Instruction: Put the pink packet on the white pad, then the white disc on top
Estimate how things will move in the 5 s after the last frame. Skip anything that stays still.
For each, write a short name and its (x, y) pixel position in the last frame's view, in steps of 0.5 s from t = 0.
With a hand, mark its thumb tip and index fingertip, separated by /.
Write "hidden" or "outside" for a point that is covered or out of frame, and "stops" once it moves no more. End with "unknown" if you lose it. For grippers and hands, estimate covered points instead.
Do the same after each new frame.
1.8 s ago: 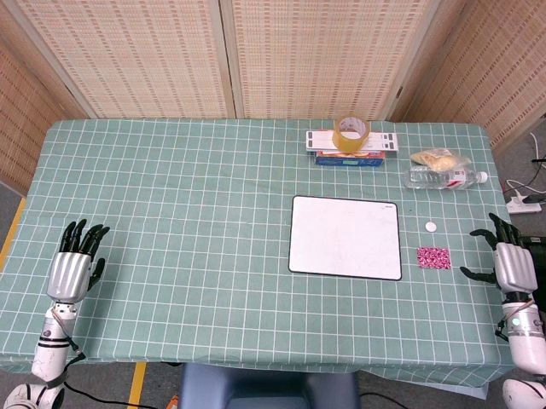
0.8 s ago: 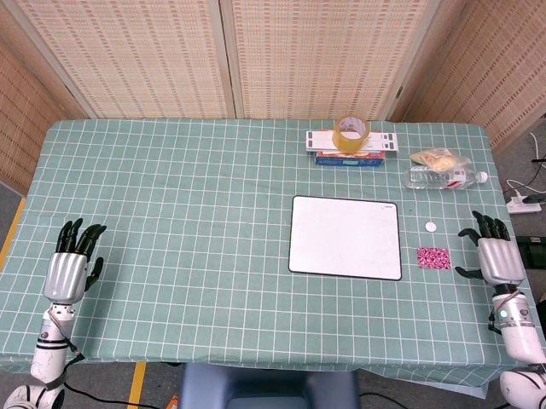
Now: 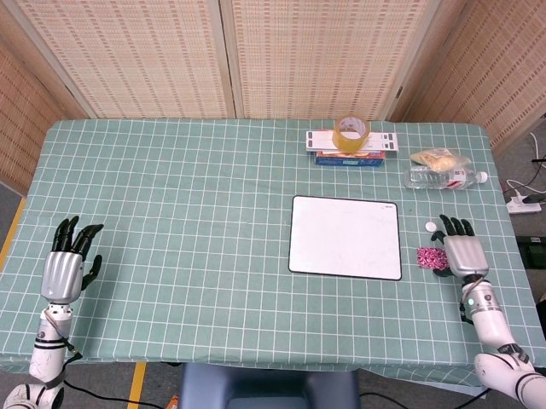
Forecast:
pink patterned packet: (433, 258) (433, 258) (433, 258) (433, 258) (433, 256) (433, 256) (411, 244) (385, 234) (353, 234) (347, 236) (347, 236)
left robot hand: (99, 256)/(103, 226) (101, 256)/(105, 225) (102, 256)/(106, 225) (100, 257)/(104, 226) (100, 256)/(104, 225) (99, 256)/(103, 225) (97, 255)/(100, 224) (94, 254)/(97, 222) stops
right robot hand: (434, 271)/(432, 239) (434, 271)/(431, 239) (433, 272)/(430, 240) (431, 271)/(428, 241) (431, 269)/(429, 244) (429, 268)/(428, 245) (409, 256)/(407, 232) (385, 246)/(382, 223) (353, 245)/(347, 221) (362, 246)/(354, 211) (413, 235)/(412, 206)

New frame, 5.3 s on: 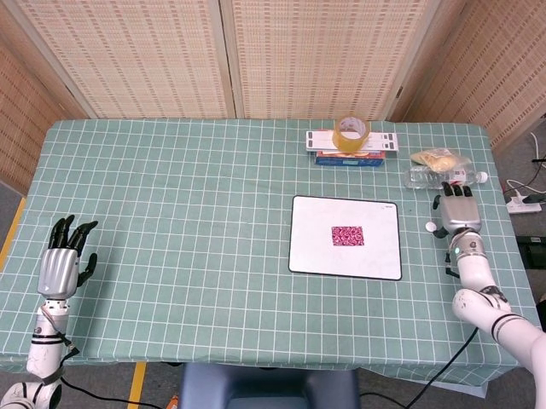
small white disc: (431, 227) (431, 227) (431, 227) (431, 227) (431, 227) (431, 227) (429, 227) (414, 225) (379, 224) (355, 230) (349, 232)
right robot hand: (433, 232)/(434, 208) (432, 234)/(433, 213) (434, 236)/(435, 217) (430, 235)/(432, 218) (429, 235)/(431, 220) (430, 235)/(431, 221) (428, 234)/(430, 221) (413, 232)/(415, 218) (378, 230)/(378, 217) (355, 237)/(354, 223) (351, 243)/(347, 222)

